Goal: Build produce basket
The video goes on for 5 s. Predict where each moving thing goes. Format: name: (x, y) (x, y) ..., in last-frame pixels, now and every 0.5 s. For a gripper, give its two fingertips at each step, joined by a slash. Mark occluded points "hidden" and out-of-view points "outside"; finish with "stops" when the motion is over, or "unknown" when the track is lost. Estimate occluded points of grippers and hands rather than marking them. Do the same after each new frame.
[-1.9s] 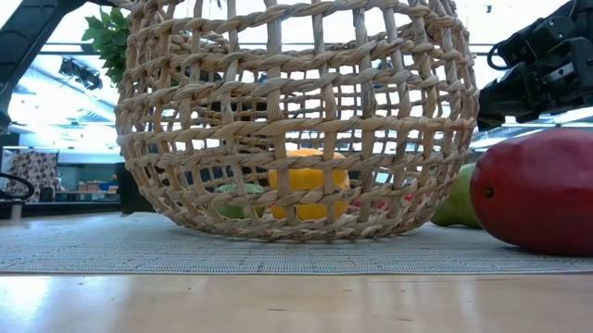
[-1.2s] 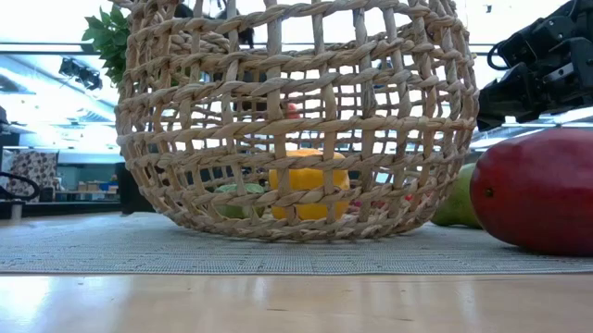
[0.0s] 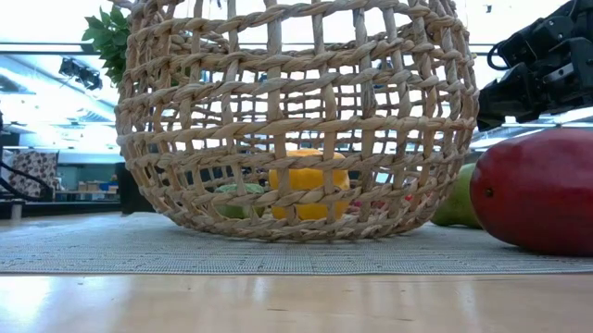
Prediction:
red tomato: hidden (325, 2) (326, 4) (328, 18) (330, 80) (329, 132) (332, 130) (336, 138) (356, 176) (349, 191) (339, 191)
robot's left gripper: outside outside outside/(313, 15) outside/(315, 23) (349, 86)/(313, 118) (346, 123)/(314, 150) (346, 122)/(315, 150) (346, 121)/(315, 149) (347, 98)/(318, 137) outside outside

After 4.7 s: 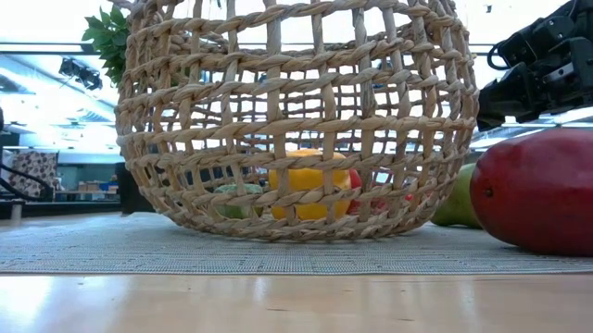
robot's left gripper: outside outside (195, 21)/outside (183, 57)/(174, 23) (177, 89)/(166, 59) (174, 110)/(159, 84) stops
robot's right gripper: (453, 106)/(449, 109) (453, 106)/(449, 109) (453, 106)/(449, 109) (453, 106)/(449, 109) (453, 106)/(449, 109) (451, 94)/(447, 99) (453, 74)/(449, 83) (491, 93)/(489, 101) (561, 72)/(555, 81) outside outside

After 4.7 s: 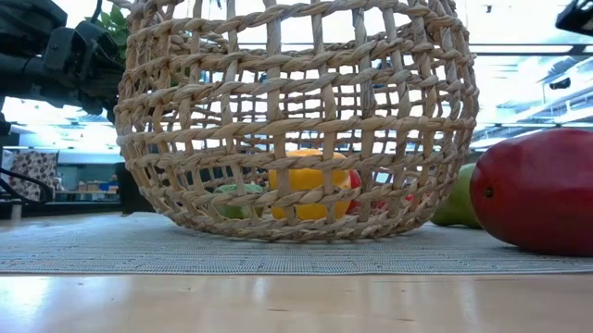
robot's right gripper: outside outside outside outside outside (582, 87)/(558, 95) outside outside outside outside outside

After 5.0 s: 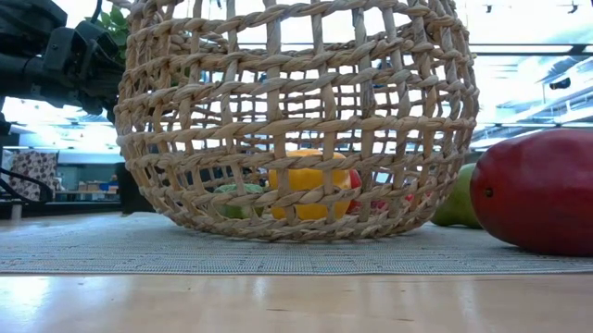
robot's right gripper: outside outside outside outside outside outside outside outside outside outside outside/(266, 15)

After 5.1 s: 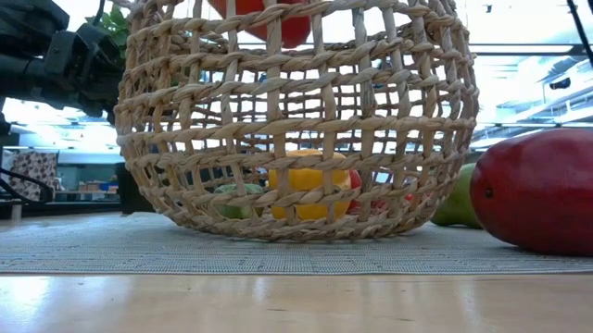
long red pepper: (258, 7) (254, 54) (255, 100) (250, 120) (238, 183) (244, 185) stops
yellow bell pepper: (309, 185) (309, 185) (309, 185) (312, 185) (329, 184) (337, 186) stops
robot's right gripper: outside/(265, 26) (281, 70)/(266, 77) (287, 114)/(270, 115) (283, 112)/(266, 110) (291, 10)/(280, 20) outside (430, 43)/(433, 53) (502, 128)/(514, 132) (513, 186)/(536, 189) (538, 212)/(563, 214) (545, 214)/(566, 216)

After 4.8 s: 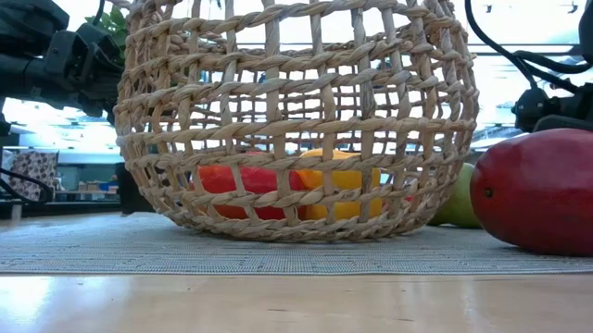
long red pepper: (246, 187) (246, 187) (246, 187) (246, 187) (236, 188) (221, 190) stops
red-yellow apple: hidden hidden (492, 17) (415, 55) (378, 122) (393, 189) stops
yellow bell pepper: (338, 186) (338, 186) (338, 186) (338, 186) (318, 185) (287, 183) stops
dark red mango: (551, 191) (551, 191) (551, 191) (551, 191) (551, 191) (551, 191) (551, 191) (549, 191) (537, 191) (529, 188) (522, 188)
robot's right gripper: (544, 214)/(567, 216) (541, 203)/(559, 205) (456, 21)/(470, 44) outside outside outside outside (532, 48)/(507, 82) (589, 138)/(529, 161) (568, 191)/(530, 190) (566, 194)/(533, 192)

